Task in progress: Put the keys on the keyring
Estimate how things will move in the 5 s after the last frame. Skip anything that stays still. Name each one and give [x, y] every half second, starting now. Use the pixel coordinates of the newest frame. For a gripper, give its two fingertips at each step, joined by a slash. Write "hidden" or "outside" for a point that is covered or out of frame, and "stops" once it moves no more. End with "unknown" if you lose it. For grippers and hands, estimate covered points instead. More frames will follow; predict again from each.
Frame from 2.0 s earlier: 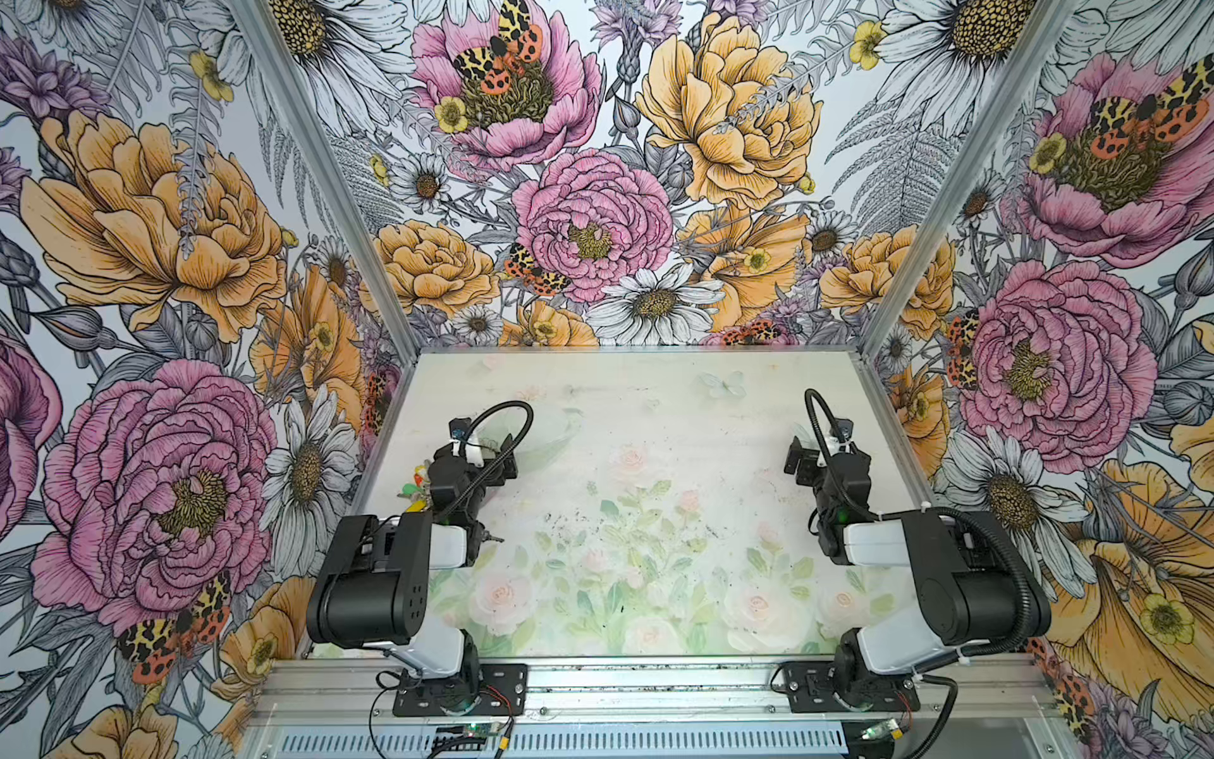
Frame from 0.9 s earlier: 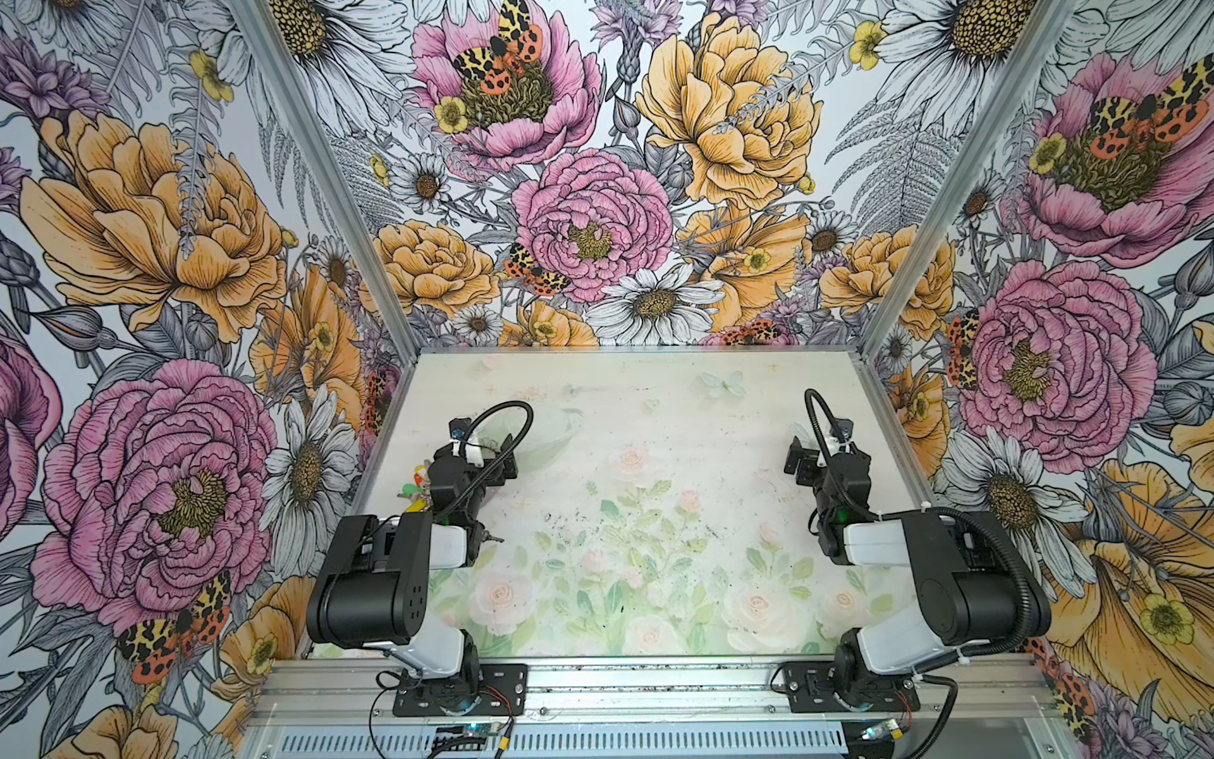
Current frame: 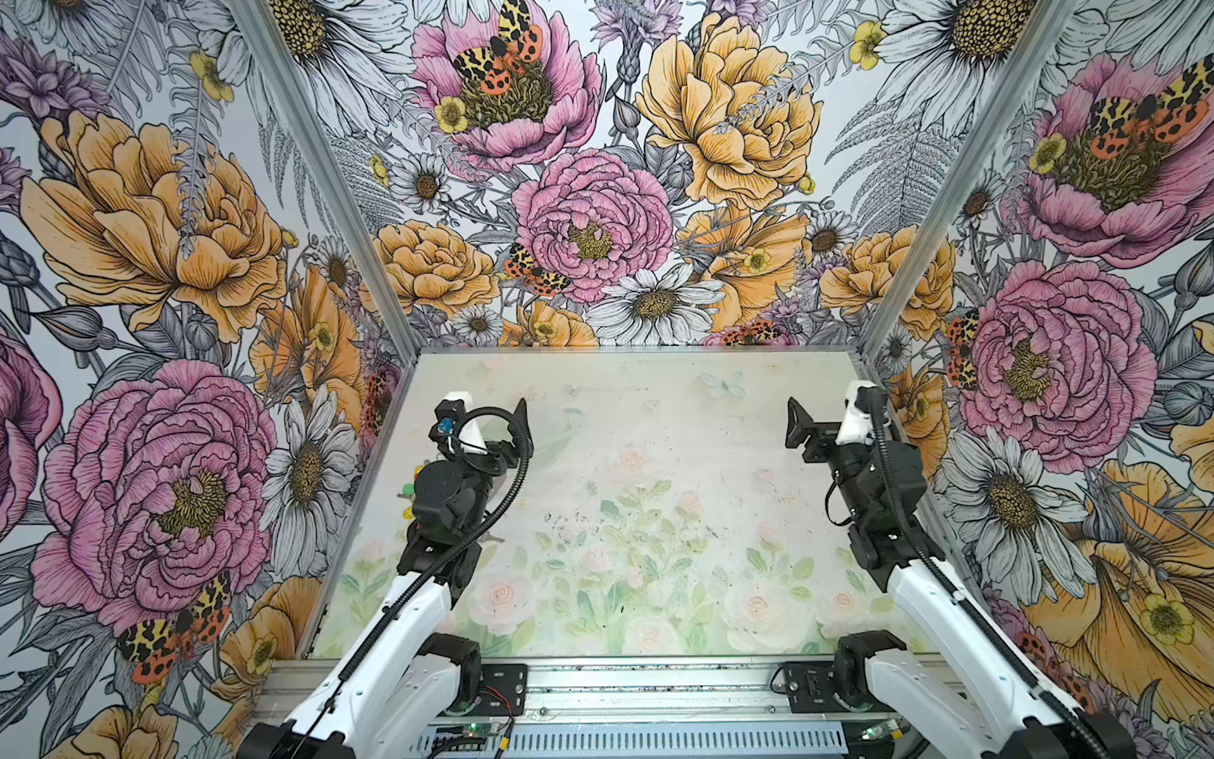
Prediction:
large metal keyring with colored tags: [455, 486] [455, 486] [455, 486] [455, 486] [459, 483] [466, 479] [518, 461] [604, 455] stops
robot's left gripper: [468, 401]/[522, 401] [444, 445]/[488, 428] [459, 470]/[493, 444] [461, 472]/[501, 443] [478, 466]/[516, 441] [498, 460]/[535, 438] [561, 446]/[600, 433] [648, 458]/[690, 456] [564, 470]/[610, 455] [463, 527]/[500, 489] [473, 528]/[508, 492]
robot's right gripper: [793, 400]/[846, 400] [818, 411]/[854, 423] [811, 414]/[840, 427] [770, 429]/[803, 443] [758, 435]/[792, 446] [756, 437]/[791, 448] [769, 442]/[805, 455] [786, 445]/[825, 461] [780, 451]/[820, 465] stops

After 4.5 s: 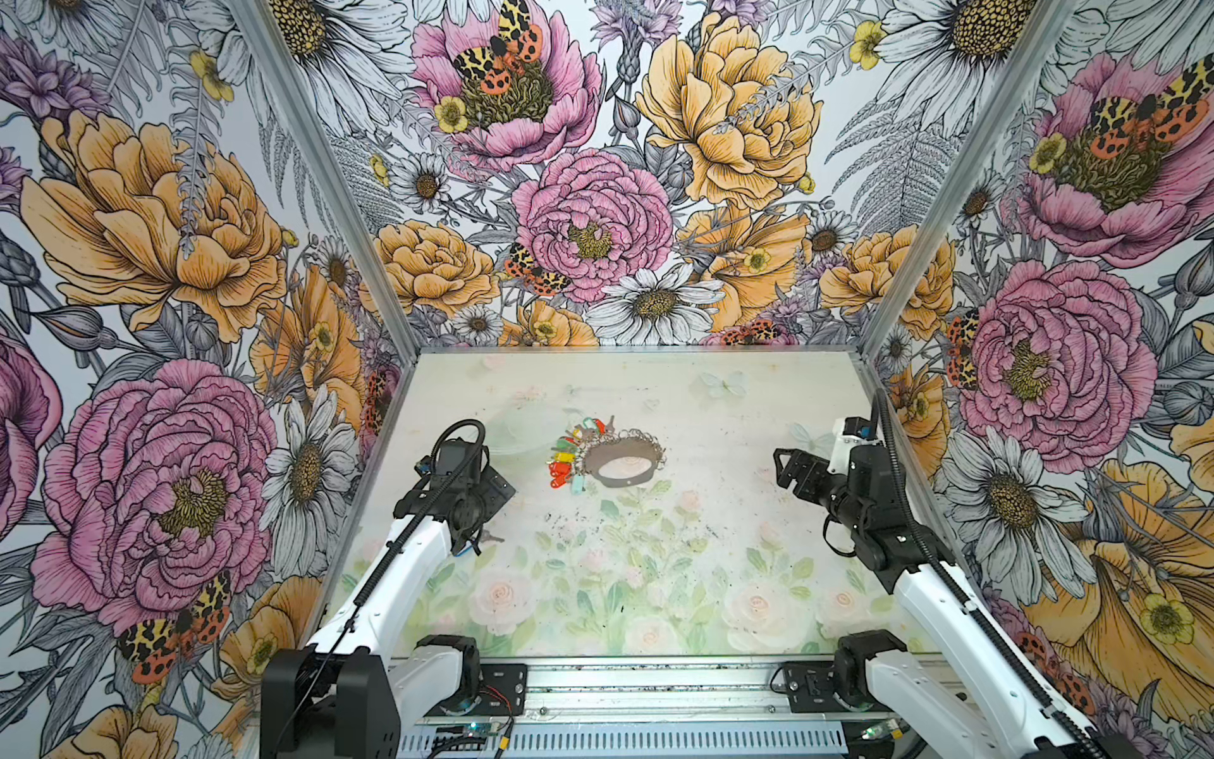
key with blue tag: [474, 541] hidden hidden [503, 527] [506, 526] [508, 526] hidden [516, 529] [516, 529] [516, 530] [533, 532]
robot's left gripper: [464, 527]/[500, 490] [474, 528]/[509, 492] [473, 533]/[508, 498] [528, 518]/[567, 494] [587, 518]/[630, 501] [506, 506]/[542, 475] [510, 517]/[547, 488] [515, 517]/[553, 489] [525, 509]/[565, 484] [529, 523]/[569, 498] [532, 530]/[573, 505]

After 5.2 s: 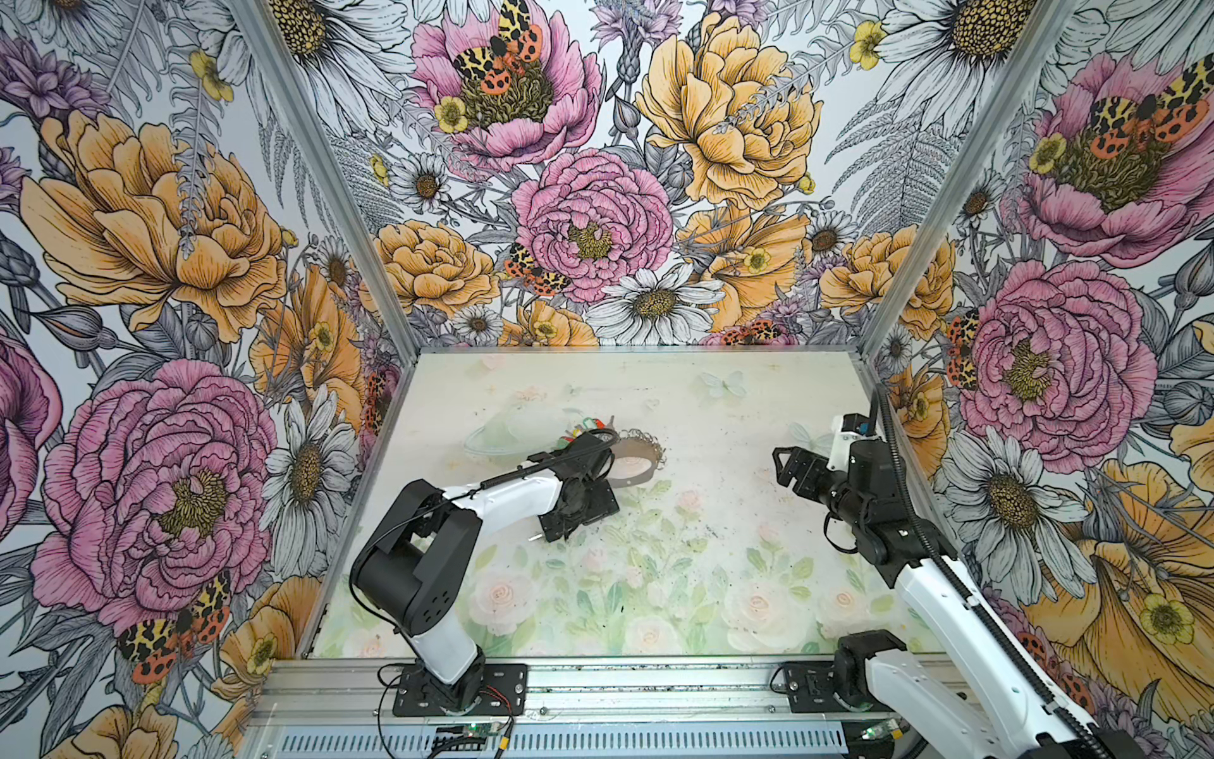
large metal keyring with colored tags: [611, 455] [611, 455] [611, 455] [611, 455] [612, 461] [603, 500] [592, 535] stops
key with blue tag: [548, 533] [668, 522] [689, 514] stops
robot's left gripper: [564, 529]/[607, 510] [692, 518]/[737, 510] [693, 489]/[737, 480] [658, 456]/[699, 441] [644, 466]/[683, 451] [598, 531]/[640, 515] [579, 525]/[616, 509] [606, 522]/[631, 516] stops
robot's right gripper: [776, 452]/[814, 466] [796, 451]/[839, 466] [797, 453]/[840, 467] [794, 453]/[837, 467] [792, 453]/[835, 467] [773, 457]/[812, 469] [703, 482]/[735, 487] [699, 487]/[729, 493] stops

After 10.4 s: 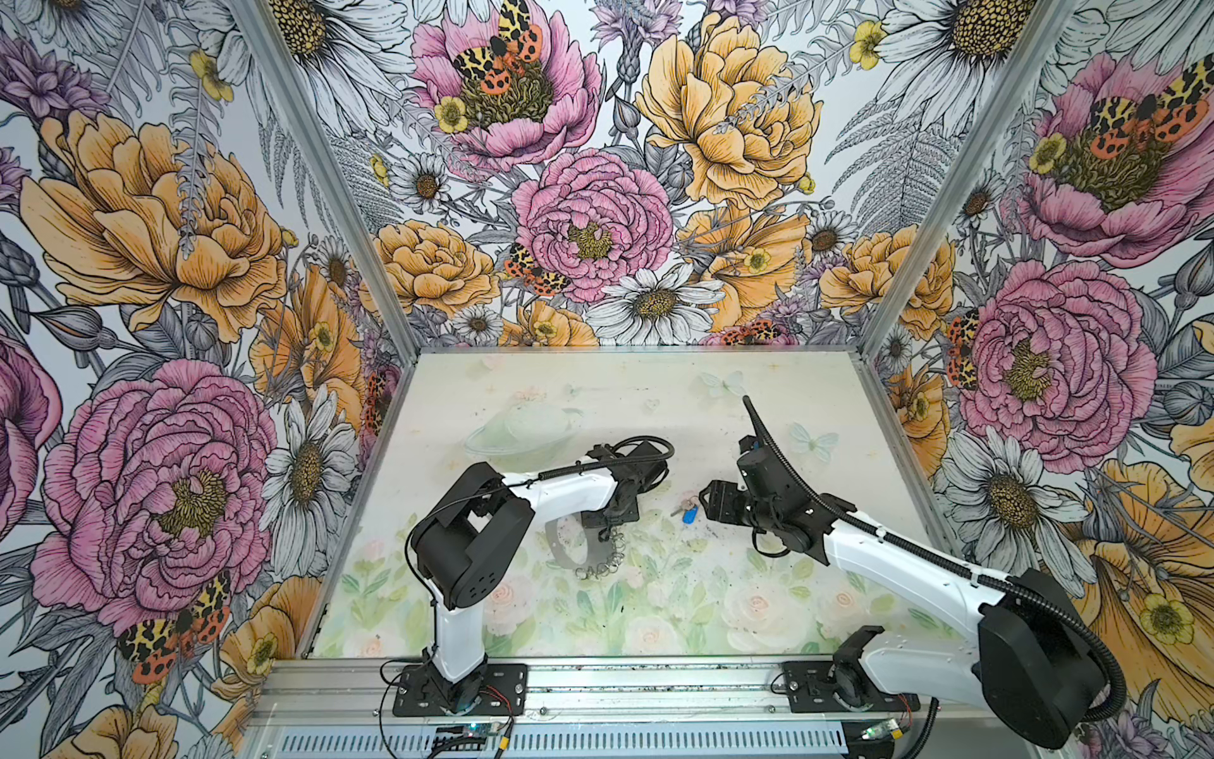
large metal keyring with colored tags: [588, 529] [588, 529] [588, 529] [588, 529] [588, 529] [586, 529] [583, 530] [585, 529] [608, 515] [632, 501] [642, 522]
robot's left gripper: [603, 515]/[606, 514] [600, 511]/[608, 510] [610, 504]/[625, 508] [608, 510]/[622, 516] [605, 512]/[616, 517] [604, 510]/[610, 513] [602, 508]/[606, 510] [598, 505]/[598, 505] [596, 483]/[596, 483] [619, 484]/[620, 484] [633, 503]/[633, 503]
robot's right gripper: [701, 496]/[730, 501] [700, 496]/[729, 501] [701, 496]/[730, 501] [701, 494]/[730, 498] [701, 495]/[731, 499] [701, 495]/[731, 499] [701, 495]/[730, 500] [701, 495]/[730, 499] [696, 488]/[724, 487] [686, 474]/[708, 463] [684, 475]/[707, 460]

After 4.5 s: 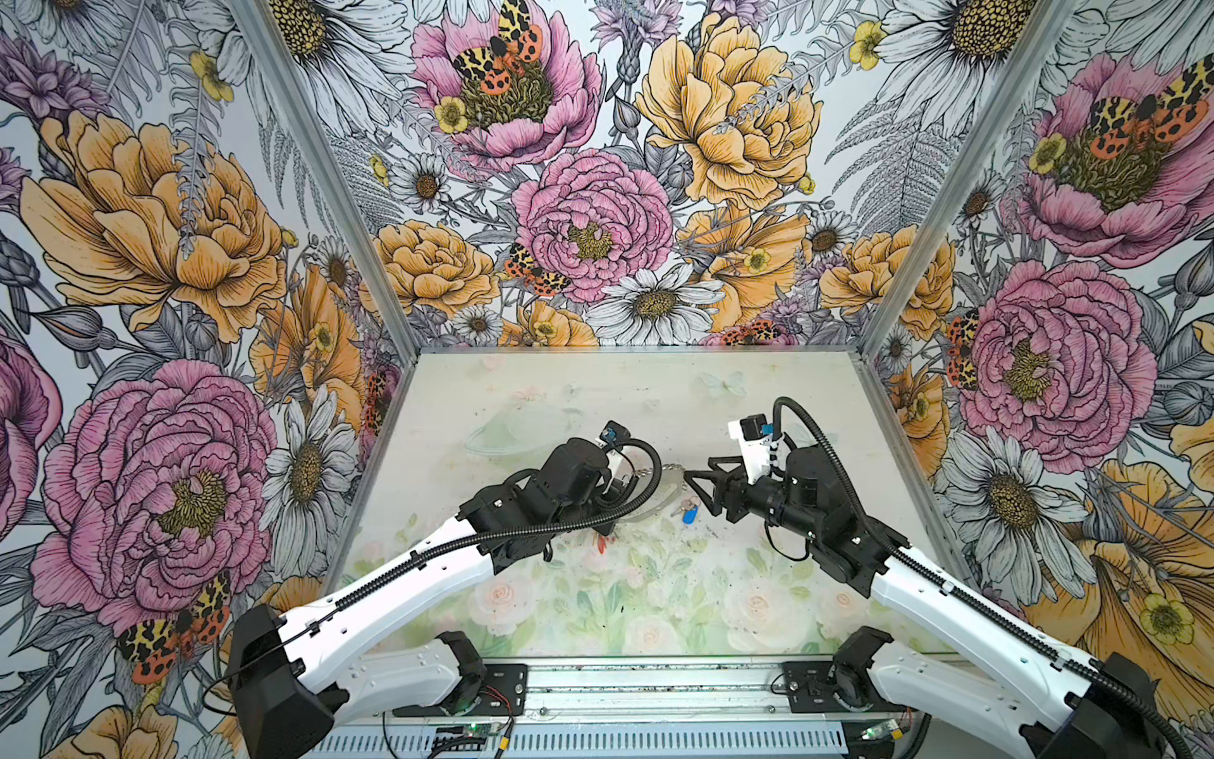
large metal keyring with colored tags: [632, 501] [642, 522] [645, 537] [639, 548] [637, 563] [642, 569] [657, 573] [658, 575] [655, 569] [661, 574] [672, 580]
robot's left gripper: [619, 484]/[620, 484] [633, 503]/[633, 503] [632, 518]/[632, 519] [638, 513]/[638, 513] [648, 526]/[648, 526] [652, 534]/[652, 535] [653, 537]/[653, 537] [655, 537]/[655, 537] [655, 534]/[655, 535] [647, 516]/[651, 532] [655, 525]/[657, 536]
robot's right gripper: [686, 474]/[708, 463] [684, 475]/[707, 460] [662, 524]/[678, 502] [661, 518]/[674, 495] [666, 527]/[672, 508] [663, 536]/[665, 519] [658, 541]/[658, 530] [656, 543]/[656, 540] [658, 536]/[658, 536] [666, 537]/[666, 537] [671, 541]/[671, 541]

